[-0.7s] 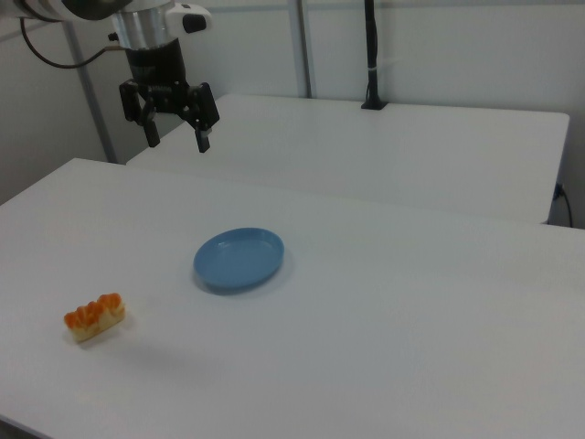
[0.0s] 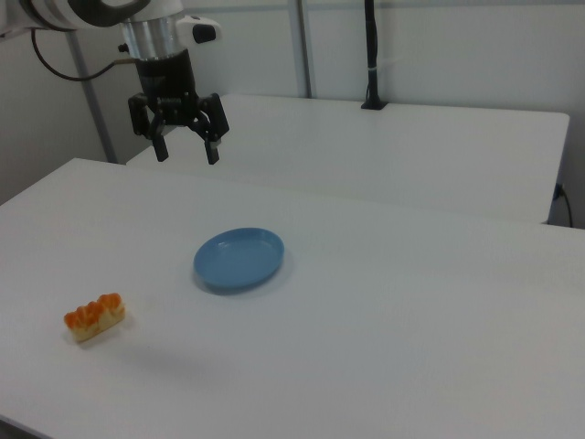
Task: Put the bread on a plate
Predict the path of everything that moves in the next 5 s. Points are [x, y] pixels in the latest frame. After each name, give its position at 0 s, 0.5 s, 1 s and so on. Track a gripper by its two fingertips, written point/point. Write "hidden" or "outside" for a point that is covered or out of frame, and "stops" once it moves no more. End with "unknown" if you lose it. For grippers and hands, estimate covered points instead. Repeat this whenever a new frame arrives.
gripper: [214, 162]/[168, 160] [214, 163]/[168, 161] [213, 163]/[168, 160] [212, 163]/[169, 159] [213, 162]/[168, 160] [197, 170]/[154, 164] [132, 211]/[97, 201] [105, 270]/[81, 257] [99, 297]/[84, 276] [76, 317]/[61, 298] [90, 320]/[75, 302]

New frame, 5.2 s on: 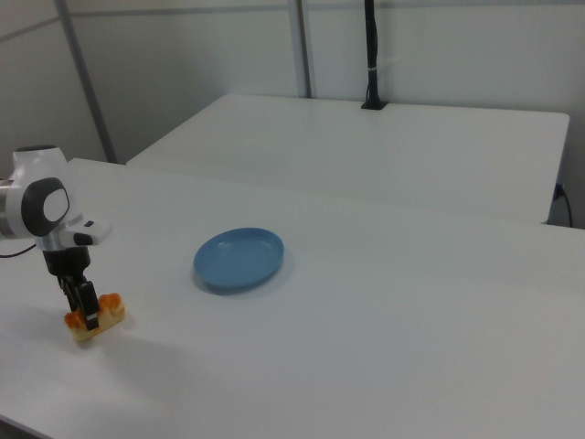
orange-topped bread: [95, 317] [129, 275] [162, 232] [196, 190] [208, 206] [221, 222] [231, 236] [232, 244] [233, 251] stops
gripper: [95, 328]/[80, 312] [99, 323]/[93, 317] [139, 253]/[133, 247] [201, 203]/[192, 198] [231, 215]/[222, 209] [230, 232]/[220, 227] [237, 248]/[226, 243] [243, 244]/[221, 232] [231, 192]/[204, 186] [236, 142]/[195, 142] [239, 138]/[197, 134]

